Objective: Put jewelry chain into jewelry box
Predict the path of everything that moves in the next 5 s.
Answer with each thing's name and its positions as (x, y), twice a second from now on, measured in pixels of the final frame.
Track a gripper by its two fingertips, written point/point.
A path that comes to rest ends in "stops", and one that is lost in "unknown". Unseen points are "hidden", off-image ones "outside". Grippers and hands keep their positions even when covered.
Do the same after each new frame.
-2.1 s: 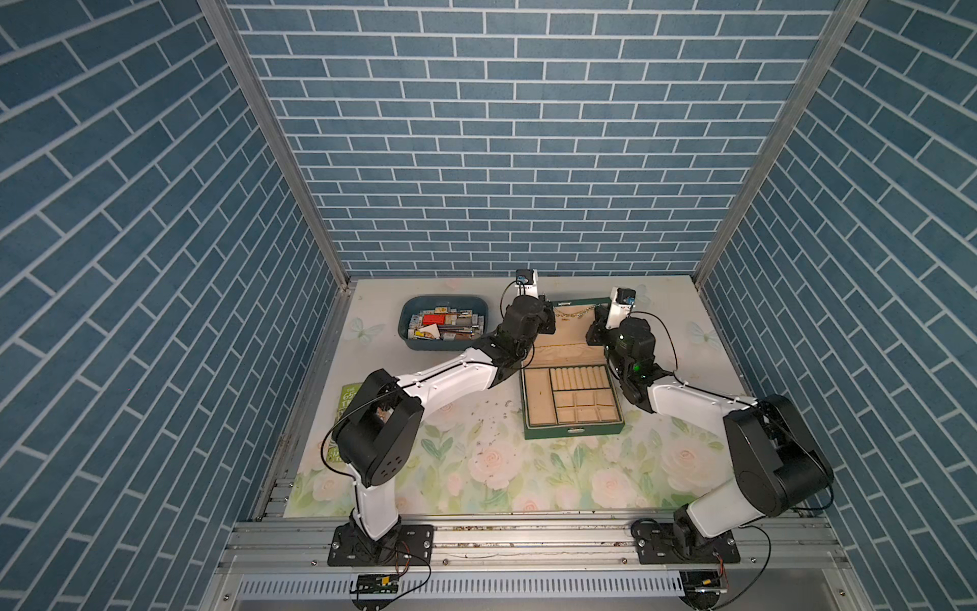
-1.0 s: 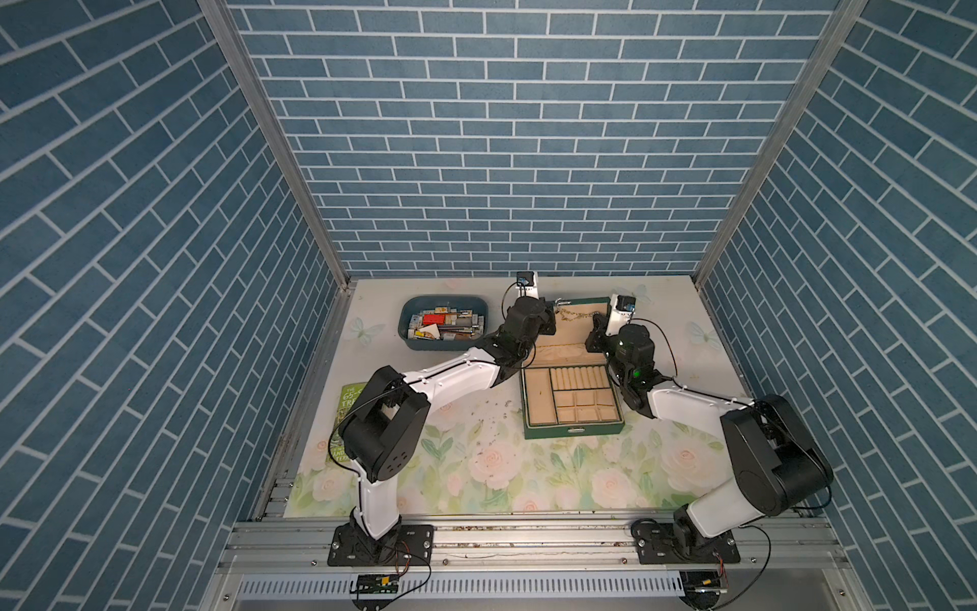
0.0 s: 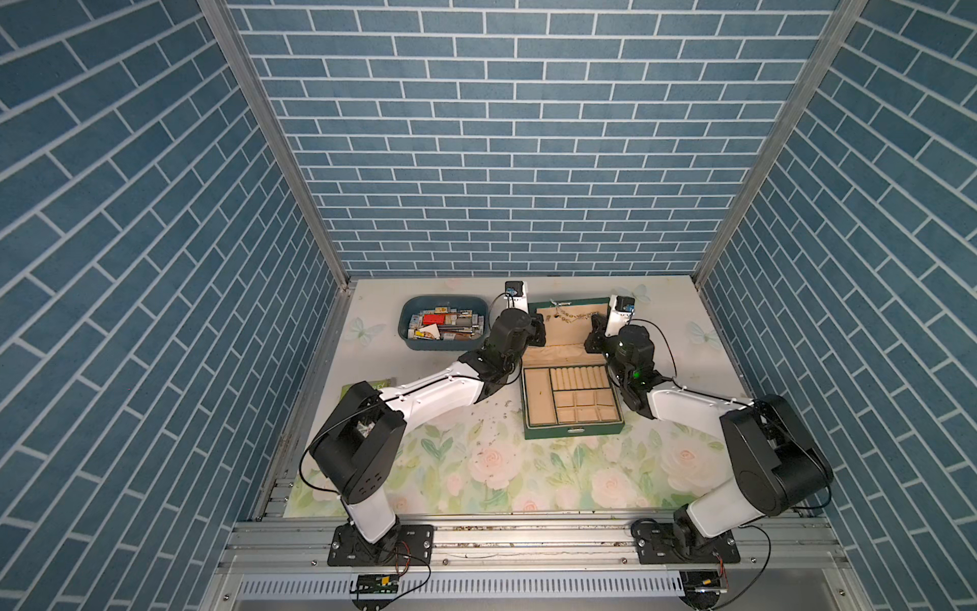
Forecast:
thin silver jewelry chain: (571, 315) (571, 315) (571, 315) (571, 315) (571, 316) (571, 316) (571, 316) (573, 316) (574, 313) (572, 302) (573, 293)
robot's left gripper: (534, 309)/(535, 309) (521, 288)/(551, 288) (525, 268)/(551, 265) (537, 297)/(559, 293) (541, 296)/(559, 293) (532, 295)/(552, 294) (533, 298)/(563, 304) (546, 318)/(573, 315) (537, 317)/(561, 311) (493, 300)/(519, 291) (485, 303)/(512, 294)
robot's right gripper: (594, 316)/(595, 316) (594, 316)/(594, 316) (593, 318)/(593, 318) (592, 318)/(593, 318) (592, 317)/(592, 317) (591, 315)/(592, 315) (591, 315)/(592, 315) (590, 315)/(591, 315) (591, 309)/(592, 309) (591, 285)/(592, 285) (591, 268)/(592, 268)

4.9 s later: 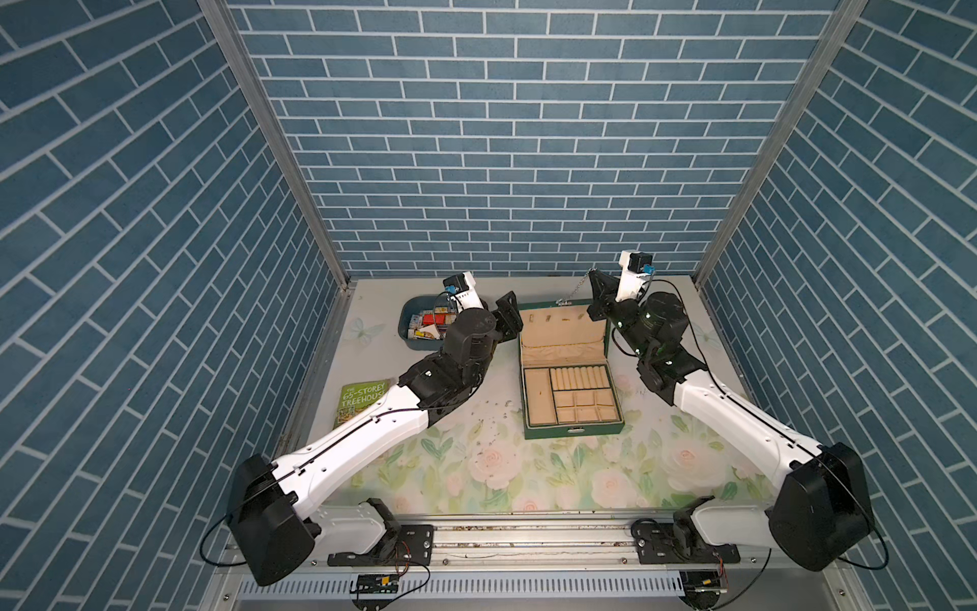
thin silver jewelry chain: (572, 295) (575, 287) (587, 293) (590, 300) (578, 303) (579, 309) (581, 314) stops
robot's left gripper: (486, 304)/(513, 294) (483, 305)/(513, 295) (509, 303)/(544, 312) (533, 301)/(561, 329) (538, 309)/(554, 329) (554, 319)/(574, 345) (575, 329)/(581, 353) (581, 334)/(580, 351) (580, 345)/(579, 357) (577, 353)/(576, 359) (570, 351)/(570, 353)
robot's right gripper: (590, 272)/(591, 272) (594, 251)/(595, 251) (594, 254)/(595, 254) (593, 270)/(594, 269) (593, 276)/(593, 275) (590, 278)/(591, 277) (585, 284)/(585, 283) stops

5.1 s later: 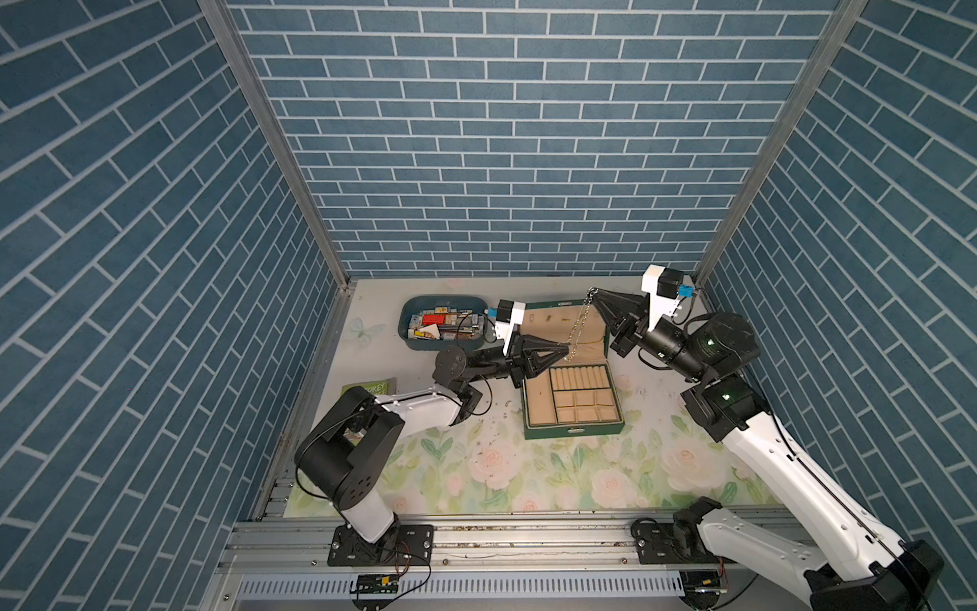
thin silver jewelry chain: (580, 322) (551, 333) (536, 344) (539, 350) (539, 353) (541, 351) (543, 350) stops
robot's left gripper: (566, 348)/(566, 350) (546, 312)/(548, 315) (534, 324)/(535, 326) (539, 332)/(541, 335) (542, 332)/(543, 335) (541, 332)/(543, 335) (544, 330)/(546, 333) (550, 328)/(551, 331) (553, 319)/(554, 323) stops
robot's right gripper: (590, 293)/(591, 292) (580, 345)/(594, 329) (563, 375)/(574, 356) (531, 361)/(545, 339) (525, 347)/(525, 346) (522, 347)/(523, 346) (520, 355)/(528, 340) (524, 368)/(534, 349) (527, 359)/(528, 357) stops

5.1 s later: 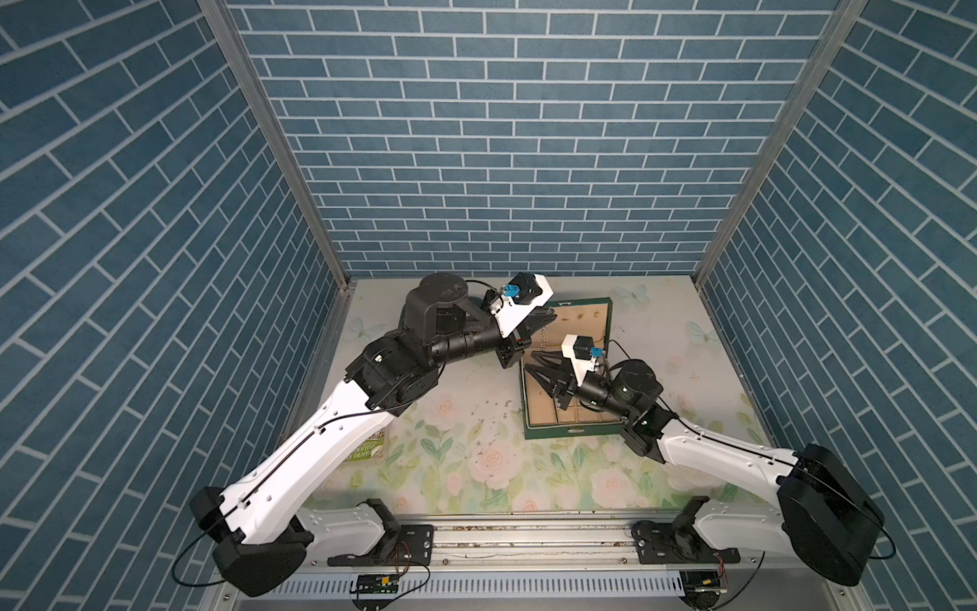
thin silver jewelry chain: (547, 344) (545, 344) (542, 345) (547, 344) (548, 344) (545, 341) (548, 341) (559, 328) (562, 317) (566, 316) (570, 313)
robot's left gripper: (554, 314)/(555, 317) (554, 312)/(556, 315) (558, 311)/(560, 315) (559, 314)/(560, 317) (559, 315)/(561, 318) (549, 311)/(551, 314) (528, 313)/(531, 316) (530, 302)/(533, 303) (528, 304)/(531, 305) (533, 307)/(535, 308) (538, 303)/(540, 303)
robot's right gripper: (525, 366)/(531, 355) (531, 375)/(538, 361) (540, 384)/(548, 369) (537, 383)/(545, 369) (536, 374)/(540, 366) (543, 367)/(544, 366) (564, 349)/(565, 348) (584, 329)/(585, 329) (589, 320)/(591, 320) (591, 316)/(592, 316) (593, 311)/(594, 311)

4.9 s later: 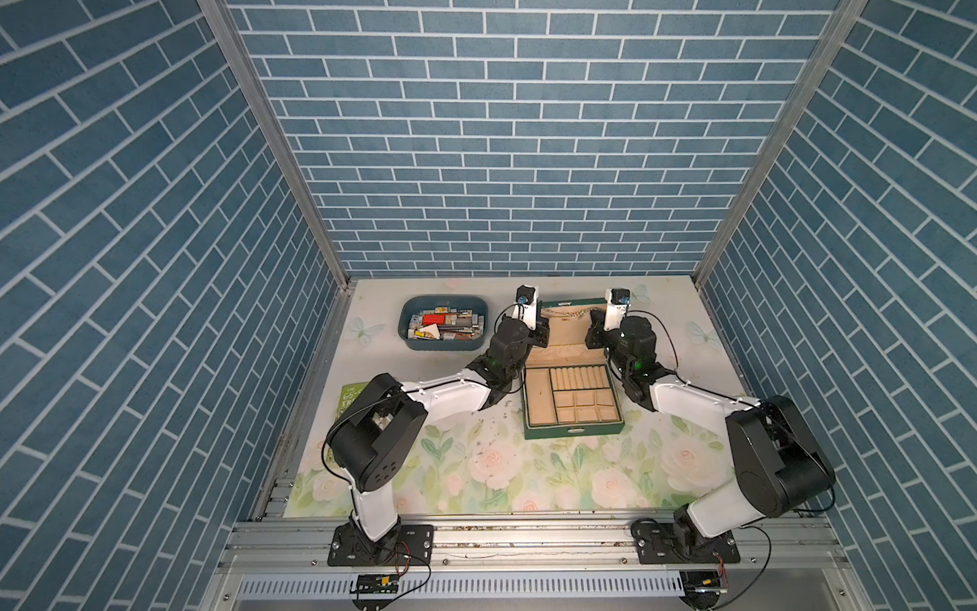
robot's left gripper: (538, 302)/(540, 302) (538, 303)/(541, 303) (539, 305)/(541, 305) (538, 311)/(541, 312) (535, 311)/(538, 311) (542, 307)/(544, 308) (542, 313)/(545, 314) (544, 323)/(547, 324) stops
robot's right gripper: (593, 311)/(594, 311) (592, 311)/(593, 311) (590, 313)/(592, 313) (590, 320)/(591, 320) (590, 318)/(591, 318) (589, 318)/(590, 318) (589, 321)/(590, 321) (588, 327)/(590, 327) (582, 331)/(583, 331) (578, 332)/(585, 332) (593, 320)/(606, 321)

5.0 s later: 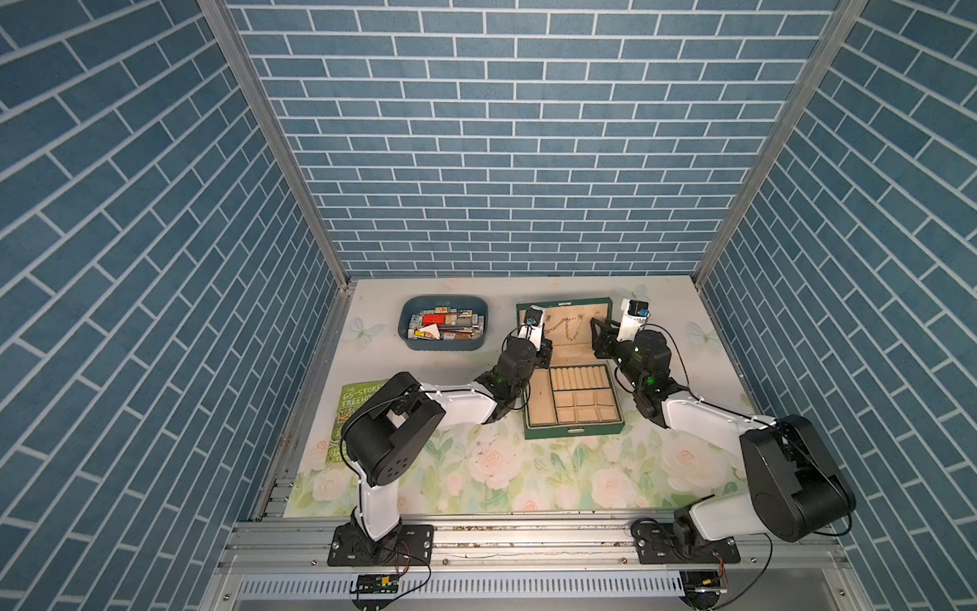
robot's right gripper: (593, 320)/(606, 321) (584, 319)/(595, 320) (578, 318)/(589, 320) (578, 319)/(589, 320) (579, 322)/(583, 323) (581, 321)/(581, 321) (569, 321)/(582, 324) (568, 322)/(579, 325) (572, 328)/(585, 332) (572, 324)/(583, 328) (571, 322)/(578, 324)

